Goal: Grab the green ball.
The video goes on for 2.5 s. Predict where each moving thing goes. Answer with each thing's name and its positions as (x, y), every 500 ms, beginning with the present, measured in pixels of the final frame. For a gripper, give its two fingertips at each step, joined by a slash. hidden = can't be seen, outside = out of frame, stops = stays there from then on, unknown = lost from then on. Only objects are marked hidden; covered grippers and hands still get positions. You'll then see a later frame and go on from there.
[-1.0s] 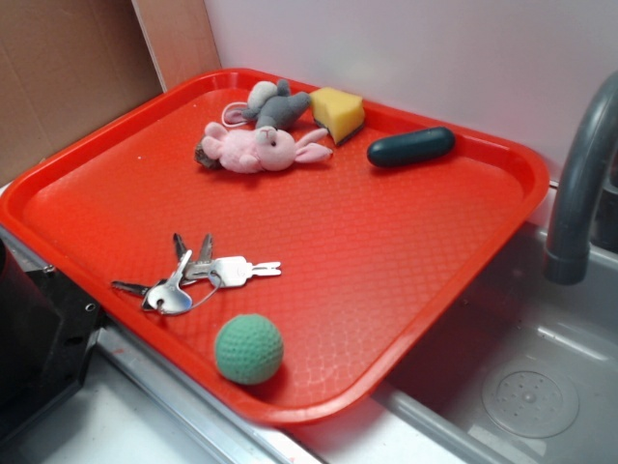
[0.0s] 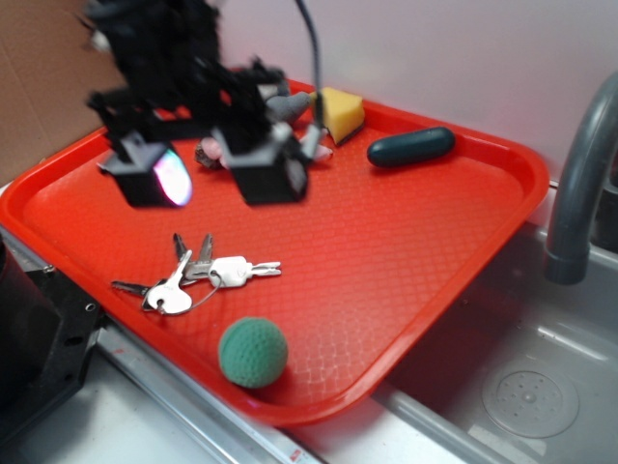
green crocheted ball: (253, 352) (253, 352) (253, 355) (230, 316) (135, 121) (63, 46)
robot's right gripper: (180, 205)/(272, 200) (226, 311)/(314, 328) (238, 349)/(308, 385) (235, 356)/(276, 387) (155, 134)/(188, 153) (76, 54)/(105, 66)

